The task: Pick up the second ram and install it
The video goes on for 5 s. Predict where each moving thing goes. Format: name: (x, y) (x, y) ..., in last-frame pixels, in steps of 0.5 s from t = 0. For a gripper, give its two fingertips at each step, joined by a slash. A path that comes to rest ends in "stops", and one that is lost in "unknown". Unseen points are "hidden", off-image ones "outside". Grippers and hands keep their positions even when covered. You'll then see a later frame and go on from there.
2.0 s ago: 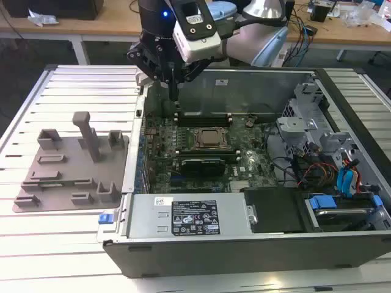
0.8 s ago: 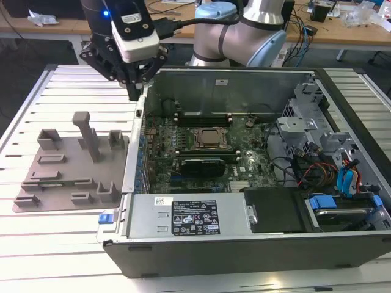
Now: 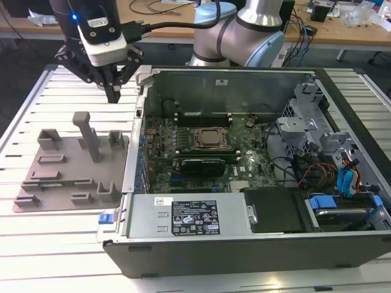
gripper: (113, 102)/(113, 102) (106, 103)/(105, 103) (96, 106)/(96, 106) (88, 108)/(88, 108) (84, 111)/(84, 111) (83, 114)/(83, 114) (77, 123)/(76, 123) (57, 124)/(57, 124) (45, 125)/(45, 125) (33, 127)/(33, 127) (26, 130)/(26, 130)

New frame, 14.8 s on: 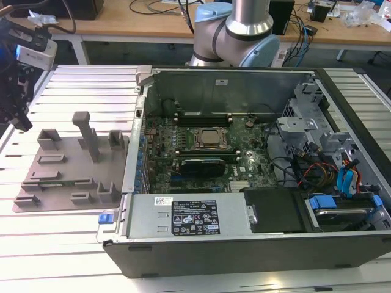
gripper: (19, 130)/(19, 131) (19, 131)/(18, 131) (18, 131)/(18, 131) (18, 131)/(18, 131) (18, 131)/(17, 131) (17, 131)/(17, 131) (17, 131)/(17, 132) (17, 132)/(17, 132) (17, 132)/(17, 132) (19, 127)/(15, 138) (26, 128)/(21, 139)

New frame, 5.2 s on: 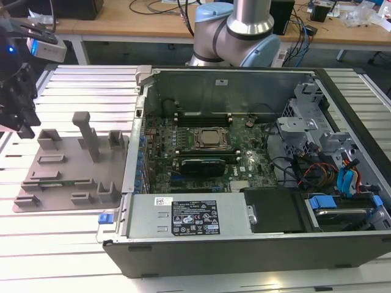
gripper: (29, 129)/(24, 140) (30, 132)/(25, 143) (34, 133)/(29, 144) (35, 133)/(30, 145) (35, 134)/(29, 145) (36, 136)/(30, 147) (37, 139)/(31, 150) (38, 141)/(32, 152) (39, 142)/(33, 154) (40, 145)/(35, 156) (41, 147)/(36, 158)

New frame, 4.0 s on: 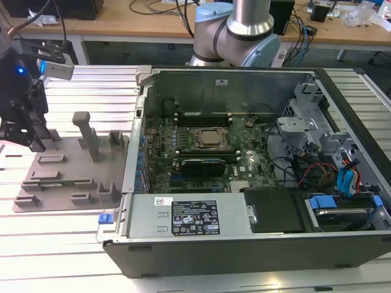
gripper: (39, 142)/(33, 154) (40, 145)/(35, 156) (41, 147)/(36, 158) (42, 149)/(37, 160) (43, 151)/(38, 162) (44, 153)/(39, 164) (45, 155)/(40, 166) (46, 157)/(41, 168) (47, 159)/(42, 170) (47, 160)/(42, 171) (48, 162)/(43, 173)

